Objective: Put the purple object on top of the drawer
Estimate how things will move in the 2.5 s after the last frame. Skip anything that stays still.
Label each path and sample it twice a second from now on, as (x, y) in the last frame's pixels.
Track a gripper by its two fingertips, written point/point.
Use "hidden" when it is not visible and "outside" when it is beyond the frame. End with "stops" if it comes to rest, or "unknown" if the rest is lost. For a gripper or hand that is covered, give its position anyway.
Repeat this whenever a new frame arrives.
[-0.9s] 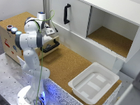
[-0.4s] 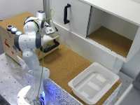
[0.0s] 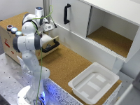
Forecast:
gripper: (42, 32)/(39, 33) (39, 24)/(36, 25) (38, 21)/(35, 22) (38, 19)/(34, 20) (37, 18)/(30, 19) (34, 19)/(26, 19)

